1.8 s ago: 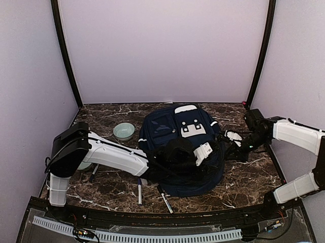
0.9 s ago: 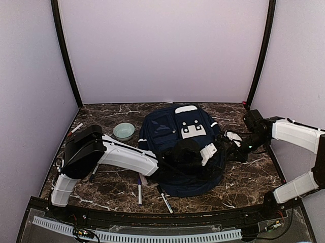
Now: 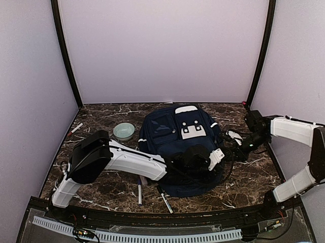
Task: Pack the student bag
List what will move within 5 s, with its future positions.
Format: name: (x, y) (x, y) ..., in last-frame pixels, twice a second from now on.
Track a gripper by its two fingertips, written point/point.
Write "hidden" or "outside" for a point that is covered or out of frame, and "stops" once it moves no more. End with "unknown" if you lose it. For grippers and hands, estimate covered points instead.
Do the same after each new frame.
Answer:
navy blue backpack: (182, 149) (182, 149) (182, 149) (182, 149) (182, 149) (182, 149) (182, 149) (184, 148) (189, 144) (192, 142) (192, 142)
robot's left gripper: (221, 169)/(222, 170) (221, 171)/(221, 171) (219, 170)/(222, 175) (212, 159)/(218, 168) (176, 143)/(186, 152) (145, 155)/(156, 161) (129, 164)/(142, 167) (131, 158)/(144, 160) (148, 145)/(159, 149) (139, 138)/(151, 142) (141, 164)/(151, 167)
robot's right gripper: (226, 160)/(227, 158) (228, 151)/(229, 150) (226, 145)/(228, 144) (233, 131)/(239, 125) (217, 134)/(220, 127) (196, 158)/(197, 148) (193, 176)/(192, 160) (195, 175)/(193, 159) (196, 162)/(197, 152) (197, 146)/(198, 138) (196, 135)/(196, 133)

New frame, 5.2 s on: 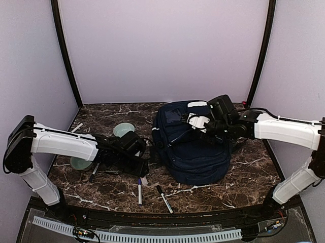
pale pink highlighter: (143, 176) (143, 176) (146, 175) (147, 173) (150, 171) (167, 159) hidden hidden hidden hidden (193, 137)
robot's left gripper: (138, 169)/(148, 172) (136, 176)/(147, 176) (144, 173)/(149, 173) (144, 172)/(152, 176) (147, 173)/(151, 175) (155, 162)/(159, 166) (186, 150)/(188, 155) (191, 135)/(192, 141) (190, 129)/(192, 136) (188, 132)/(190, 142) (180, 154)/(186, 164)
robot's right gripper: (196, 131)/(196, 129) (195, 125)/(196, 123) (195, 127)/(196, 125) (195, 127)/(196, 125) (195, 127)/(196, 125) (195, 123)/(196, 121) (192, 121)/(193, 119) (190, 117)/(191, 115) (189, 117)/(189, 115) (190, 117)/(190, 115) (193, 121)/(194, 119)

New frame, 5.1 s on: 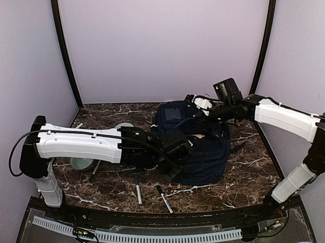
white marker with black cap: (165, 199) (165, 199) (165, 199) (164, 199) (160, 198) (160, 198) (160, 199) (158, 200) (159, 198) (176, 185) (193, 169)
robot's left gripper: (172, 163)/(180, 171) (154, 199)/(162, 200) (160, 197)/(169, 198) (157, 191)/(162, 192) (154, 188)/(163, 192) (153, 191)/(160, 193) (158, 196)/(165, 199) (160, 199)/(162, 201) (159, 198)/(161, 200) (179, 180)/(180, 182) (192, 144)/(192, 146)

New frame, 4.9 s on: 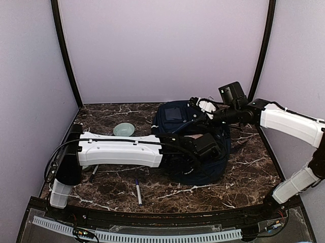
white marker with black cap: (193, 169) hidden hidden hidden (196, 139) stops
white marker with purple cap: (139, 192) (139, 192) (139, 192) (139, 192) (139, 192) (139, 192) (139, 192) (139, 192) (143, 192) (146, 191) (163, 179)
robot's left gripper: (191, 149)/(191, 151) (195, 141)/(195, 142) (198, 135)/(198, 141) (198, 140)/(200, 147) (182, 155)/(187, 162) (130, 178)/(137, 181) (127, 188)/(137, 188) (135, 194)/(145, 194) (142, 194)/(146, 195) (144, 192)/(148, 194) (151, 186)/(153, 187)

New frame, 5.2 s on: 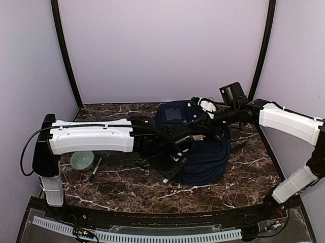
white marker with purple cap: (175, 171) (189, 150) hidden hidden hidden hidden (199, 143) stops
robot's left gripper: (172, 173)/(174, 174) (187, 146)/(189, 148) (194, 141)/(195, 144) (196, 145)/(196, 147) (194, 137)/(194, 143) (201, 139)/(201, 146) (187, 157)/(189, 165) (136, 149)/(146, 157) (106, 157)/(123, 162) (94, 172)/(112, 176) (90, 175)/(110, 179)

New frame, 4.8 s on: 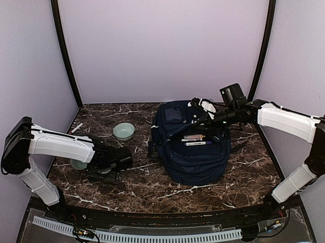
grey pen with dark blue cap: (95, 170) hidden hidden hidden hidden hidden hidden (145, 193) stops
robot's left gripper: (93, 174)/(112, 178) (88, 176)/(108, 178) (90, 178)/(109, 177) (95, 176)/(112, 174) (106, 174)/(116, 173) (119, 175)/(122, 175) (141, 194)/(144, 196) (141, 193)/(146, 198) (142, 192)/(147, 197) (145, 191)/(148, 194) (147, 192)/(148, 193)

